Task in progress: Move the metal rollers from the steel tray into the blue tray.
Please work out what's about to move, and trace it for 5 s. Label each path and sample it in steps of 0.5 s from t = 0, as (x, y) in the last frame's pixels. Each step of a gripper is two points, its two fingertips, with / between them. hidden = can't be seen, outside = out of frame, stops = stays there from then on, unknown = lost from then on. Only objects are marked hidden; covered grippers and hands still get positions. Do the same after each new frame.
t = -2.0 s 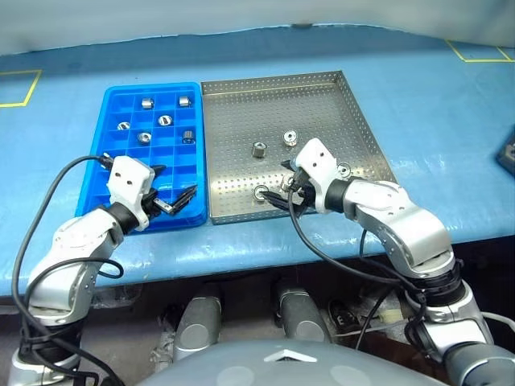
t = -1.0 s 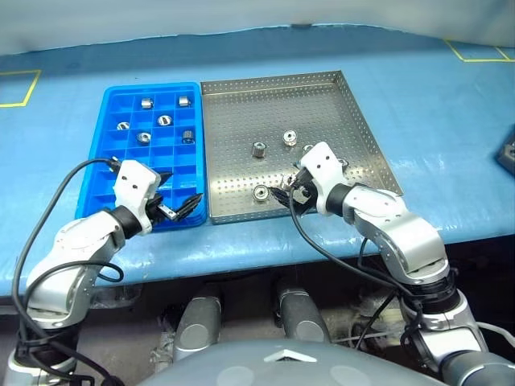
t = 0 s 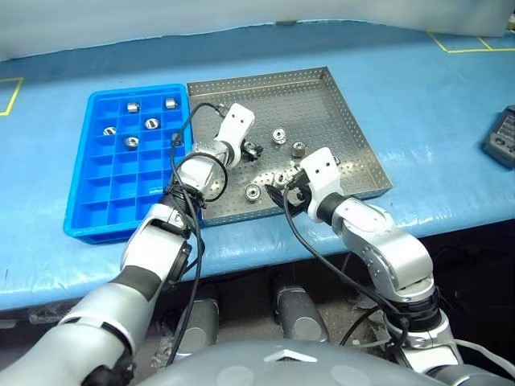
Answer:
metal roller: (249, 148) (194, 134) (140, 120) (121, 145) (115, 157) (108, 164) (106, 165) stops
metal roller: (253, 192) (255, 192) (257, 192) (260, 192) (259, 192) (258, 191) (259, 187) (261, 183) (264, 186) (266, 187) (259, 180)
left gripper: (240, 138)/(262, 150) (187, 129)/(206, 135) (134, 119)/(151, 120) (147, 130)/(171, 137) (183, 124)/(212, 139) (226, 143)/(251, 167) (235, 157)/(251, 176) (244, 170)/(251, 185) (245, 165)/(257, 179) (255, 173)/(270, 191) (253, 172)/(266, 184)
right gripper: (265, 186)/(293, 166) (256, 181)/(285, 163) (248, 177)/(278, 160) (243, 176)/(273, 159) (246, 177)/(278, 161) (258, 181)/(290, 165) (263, 187)/(294, 170) (267, 194)/(299, 175) (266, 195)/(297, 176) stops

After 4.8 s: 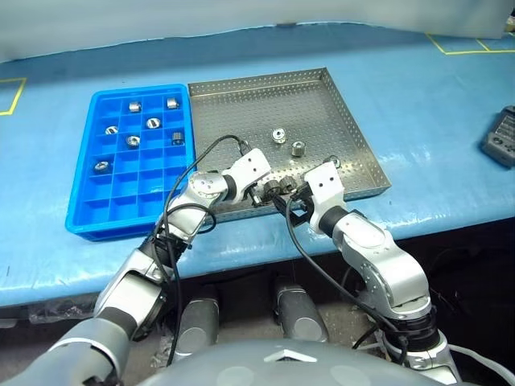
metal roller: (101, 167) (104, 166) (106, 164) hidden hidden (113, 161) stops
metal roller: (272, 188) (240, 168) (208, 148) (189, 145) (189, 151) (197, 154) (205, 158) (208, 160) (198, 157) (188, 154) (130, 172)
metal roller: (287, 185) (255, 163) (224, 140) (202, 131) (195, 130) (199, 129) (207, 133) (218, 132) (247, 115) (276, 97) (250, 129)
metal roller: (299, 149) (300, 149) (302, 150) (308, 151) (309, 152) (309, 152) (309, 152) (309, 152) hidden hidden hidden
metal roller: (332, 164) (333, 164) (335, 165) (340, 167) (341, 168) (341, 168) (341, 168) (342, 168) stops
left gripper: (266, 179)/(278, 192) (234, 161)/(247, 172) (203, 143)/(216, 152) (183, 140)/(198, 148) (185, 147)/(196, 150) (194, 150)/(202, 151) (202, 154)/(210, 156) (206, 156)/(213, 158) (196, 153)/(203, 154) (186, 150)/(193, 150) (124, 170)/(138, 168)
right gripper: (271, 195)/(302, 176) (256, 191)/(285, 168) (241, 186)/(268, 159) (216, 159)/(243, 140) (201, 131)/(226, 126) (199, 128)/(215, 128) (199, 131)/(211, 130) (205, 129)/(215, 128) (235, 111)/(245, 111) (266, 93)/(276, 94) (241, 127)/(254, 124)

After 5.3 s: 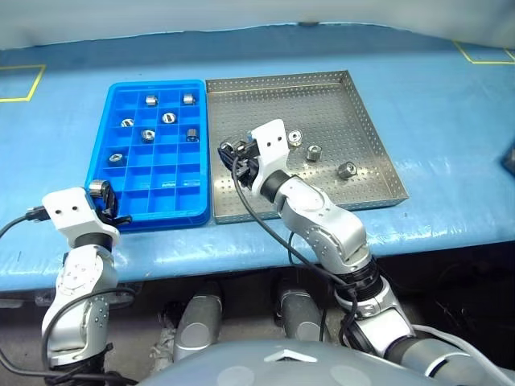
metal roller: (117, 158) (117, 158) (140, 149) (160, 141) hidden hidden hidden (207, 127) (178, 135) (123, 156) (90, 173)
metal roller: (99, 189) hidden hidden (163, 181) (198, 166) (198, 166) (196, 167) (190, 168) hidden hidden (89, 223)
metal roller: (228, 150) (207, 140) (187, 146) (181, 151) (193, 143) (202, 139) (210, 140) (217, 152) (196, 160) (146, 175) (117, 189)
metal roller: (295, 138) (295, 138) (316, 144) (352, 156) (394, 174) (393, 174) (390, 172) (383, 168) hidden hidden (268, 136)
metal roller: (314, 153) (314, 153) (335, 160) (369, 176) (409, 197) (407, 197) (405, 195) (398, 191) (371, 176) (320, 156) (289, 149)
metal roller: (347, 170) (347, 170) (367, 181) (401, 202) (439, 231) (438, 231) (435, 229) (429, 223) (402, 204) (375, 185) hidden
left gripper: (90, 188)/(109, 184) (86, 177)/(125, 166) (70, 195)/(119, 181) (53, 219)/(106, 202) (50, 219)/(105, 203) (61, 209)/(113, 193) (68, 207)/(118, 191) (72, 205)/(121, 189) (96, 177)/(143, 169) (140, 139)/(184, 141) (172, 130)/(212, 137)
right gripper: (220, 150)/(236, 145) (198, 143)/(214, 134) (179, 151)/(195, 140) (174, 156)/(189, 146) (186, 149)/(202, 138) (195, 145)/(210, 134) (203, 145)/(218, 135) (206, 155)/(229, 148) (233, 137)/(264, 133) (274, 116)/(311, 115) (287, 123)/(324, 123)

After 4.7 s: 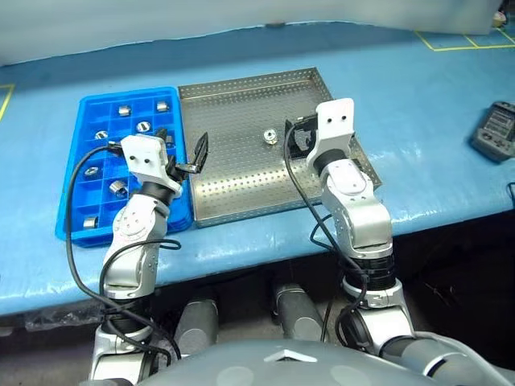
metal roller: (92, 172) (89, 174) (82, 179) (73, 185) (61, 193) (53, 200) (49, 203) (77, 183) (95, 170) stops
metal roller: (91, 222) (89, 224) (83, 229) (75, 237) (66, 247) (59, 254) (56, 257) (79, 234) (94, 220) stops
metal roller: (118, 188) (116, 190) (110, 194) (102, 200) (92, 207) (84, 213) (81, 216) (105, 198) (122, 187) stops
metal roller: (270, 137) (267, 136) (262, 136) (253, 135) (244, 136) (238, 138) (237, 135) (202, 134) (174, 130) (168, 125) (182, 126)
metal roller: (291, 149) (287, 149) (281, 148) (273, 147) (263, 146) (254, 145) (249, 143) (219, 138) (194, 130) (189, 123) (202, 123)
metal roller: hidden hidden hidden hidden (297, 156) (290, 154) (286, 154) (310, 159) (327, 163) stops
left gripper: (164, 129)/(207, 133) (177, 131)/(216, 139) (212, 123)/(247, 130) (230, 126)/(258, 132) (236, 129)/(260, 134) (232, 132)/(250, 134) (229, 130)/(245, 131) (193, 130)/(210, 126) (165, 127)/(181, 120) (162, 121)/(173, 115) (179, 121)/(188, 115)
right gripper: (287, 120)/(324, 121) (287, 125)/(323, 125) (293, 138)/(328, 138) (284, 149)/(320, 148) (277, 157)/(313, 154) (273, 159)/(309, 156) (270, 160)/(306, 157) (259, 152)/(294, 149) (250, 134)/(284, 135) (235, 116)/(266, 125) (213, 120)/(241, 132)

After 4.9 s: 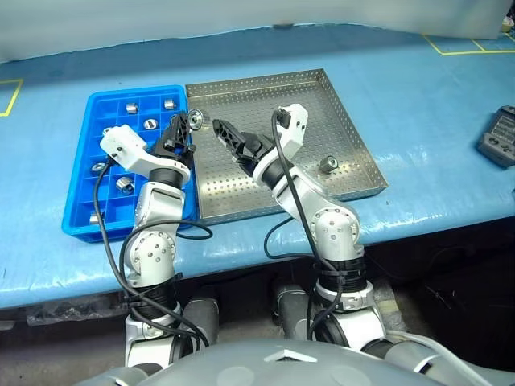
metal roller: (98, 168) (98, 168) (98, 168) (98, 168) (98, 168) (98, 168) (98, 168) (102, 166) (109, 162) (110, 161) (118, 157)
metal roller: (97, 218) (97, 218) (97, 218) (97, 218) (97, 218) (97, 218) (97, 218) (101, 215) (105, 211) (105, 211) hidden
metal roller: (125, 185) (125, 185) (125, 185) (125, 185) (125, 185) (125, 185) (125, 185) (125, 185) hidden (135, 179) (143, 176)
metal roller: (179, 123) (197, 140) (204, 146) (202, 144) (203, 143) (204, 142) (192, 139) (163, 153) (145, 175) hidden (162, 199)
metal roller: (199, 120) (214, 138) (220, 144) (219, 143) (220, 143) (223, 141) (221, 138) (210, 143) (205, 150) (202, 146) (199, 144)
metal roller: (329, 164) (329, 164) (329, 164) (329, 164) (329, 164) (329, 164) (330, 165) (333, 166) (339, 168) (340, 168) (348, 172)
left gripper: (175, 117)/(184, 112) (194, 134)/(203, 130) (201, 140)/(210, 135) (201, 139)/(209, 133) (201, 138)/(209, 133) (201, 137)/(209, 131) (187, 134)/(198, 128) (156, 149)/(172, 143) (137, 176)/(162, 173) (135, 182)/(173, 179) (124, 182)/(164, 169)
right gripper: (214, 120)/(242, 132) (209, 119)/(235, 132) (209, 122)/(230, 134) (212, 127)/(227, 136) (215, 130)/(226, 137) (219, 129)/(228, 135) (217, 126)/(224, 132) (202, 132)/(214, 137) (194, 143)/(211, 143) (191, 141)/(208, 140) (190, 143)/(206, 138)

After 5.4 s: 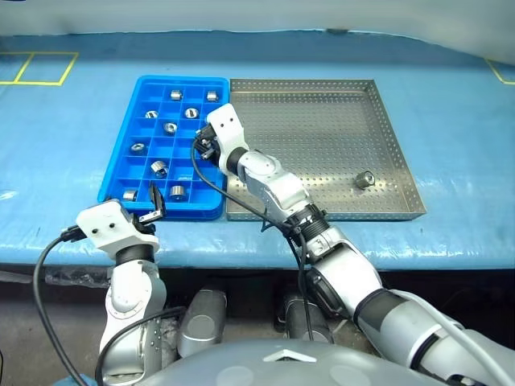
metal roller: (138, 148) (156, 141) (166, 137) (175, 134) (101, 166) (97, 169) (99, 168) (111, 161) (125, 154) (127, 153) (128, 152)
metal roller: (130, 195) (146, 187) (155, 182) (162, 179) (98, 216) (95, 220) (97, 218) hidden (119, 201) hidden hidden
metal roller: (159, 168) (175, 162) (185, 160) (192, 158) (126, 184) (122, 187) (125, 186) (135, 180) (147, 174) stops
metal roller: (177, 193) (192, 187) (200, 185) (207, 183) (149, 206) (146, 208) (148, 207) (157, 203) (167, 197) stops
metal roller: (204, 141) (208, 140) (215, 141) (222, 142) (155, 159) (151, 162) (154, 161) (164, 156) (177, 152) stops
metal roller: (365, 180) (381, 189) (392, 195) (400, 199) hidden hidden hidden hidden (220, 153) (211, 161) (202, 169)
left gripper: (109, 197)/(152, 183) (106, 201)/(150, 186) (119, 192)/(162, 180) (135, 182)/(178, 172) (188, 166)/(226, 169) (207, 169)/(242, 180) (205, 171)/(241, 183) (159, 176)/(200, 177) (105, 189)/(150, 178) (114, 183)/(158, 174) (123, 178)/(166, 171)
right gripper: (197, 144)/(212, 135) (200, 143)/(215, 134) (214, 135)/(240, 131) (233, 125)/(268, 127) (307, 135)/(356, 135) (320, 152)/(363, 166) (321, 159)/(344, 169) (270, 156)/(288, 158) (212, 153)/(229, 149) (204, 151)/(229, 147) (197, 149)/(229, 144)

